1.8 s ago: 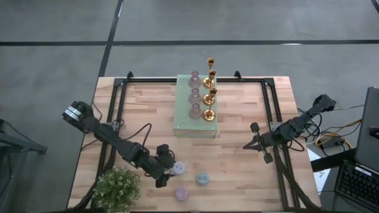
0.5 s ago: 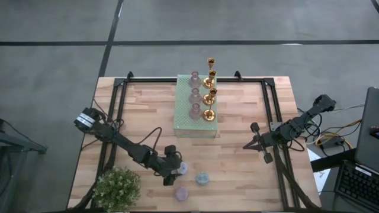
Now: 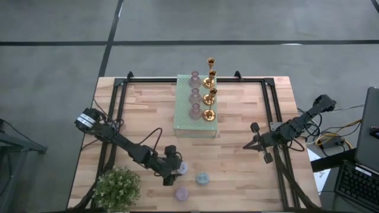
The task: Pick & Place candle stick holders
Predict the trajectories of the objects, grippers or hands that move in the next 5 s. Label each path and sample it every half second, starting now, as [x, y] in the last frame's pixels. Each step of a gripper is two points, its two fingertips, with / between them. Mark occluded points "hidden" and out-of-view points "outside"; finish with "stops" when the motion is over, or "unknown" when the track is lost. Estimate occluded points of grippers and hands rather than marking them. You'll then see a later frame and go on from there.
lavender patterned candle tin: [181, 168] [181, 167] [181, 166] [181, 165] [180, 164] [180, 162] [178, 147] [175, 116] [175, 84] [182, 81] [183, 82]
robot's left gripper: [181, 162]/[180, 174] [180, 160]/[180, 173] [180, 159]/[180, 171] [180, 159]/[181, 171] [180, 158]/[180, 170] [182, 157]/[182, 170] [178, 145]/[179, 158] [176, 112]/[180, 124] [171, 78]/[179, 86] [177, 76]/[185, 83] [179, 77]/[187, 84]

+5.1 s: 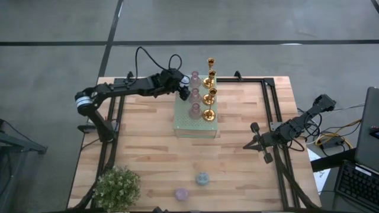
pinkish purple candle tin: [181, 194] [181, 194] [181, 194] [181, 194] [181, 194] [182, 194] [182, 194] [182, 194] [182, 192] [182, 191] [181, 183]
robot's left gripper: [179, 78]/[187, 85] [179, 78]/[187, 87] [175, 76]/[184, 85] [178, 108]/[181, 123] [181, 160]/[179, 177] [184, 177]/[181, 193] [182, 185]/[180, 201] [182, 185]/[180, 201] [184, 185]/[182, 199] [185, 185]/[183, 199] [185, 180]/[184, 193]

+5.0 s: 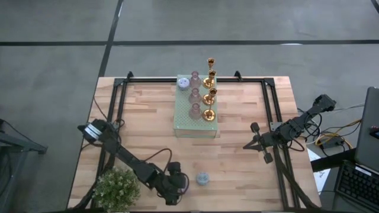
pinkish purple candle tin: [181, 183] [176, 159] [178, 134] [180, 110] [182, 95] stops
robot's left gripper: [185, 180]/[184, 193] [180, 158]/[180, 172] [177, 113]/[182, 125] [174, 93]/[182, 102] [176, 90]/[184, 98] [180, 91]/[188, 99] [180, 91]/[188, 99] [179, 89]/[189, 98] [173, 89]/[183, 100] [188, 131]/[190, 149] [199, 155]/[199, 172]

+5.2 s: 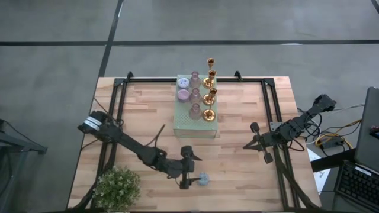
blue patterned candle tin: [203, 178] [203, 178] [203, 178] [203, 178] [203, 178] [203, 178] [203, 177] [203, 177] [198, 171] [185, 144] [176, 113]
robot's left gripper: [202, 160]/[201, 178] [205, 168]/[203, 185] [203, 171]/[202, 187] [204, 171]/[203, 187] [204, 172]/[204, 185] [204, 172]/[204, 184] [205, 172]/[204, 184] [204, 171]/[204, 184] [201, 168]/[201, 181] [185, 136]/[188, 149] [172, 105]/[181, 114]

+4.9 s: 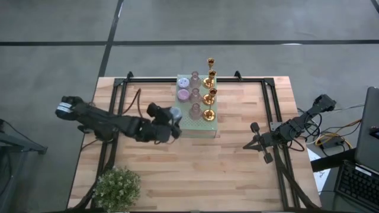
blue patterned candle tin: [175, 113] [179, 111] [182, 112] stops
robot's left gripper: [173, 108]/[182, 117] [176, 104]/[185, 112] [179, 106]/[188, 113] [181, 107]/[189, 115] [181, 105]/[191, 115] [174, 101]/[182, 111] [166, 119]/[166, 120] [153, 126]/[153, 126] [147, 131]/[147, 131] stops

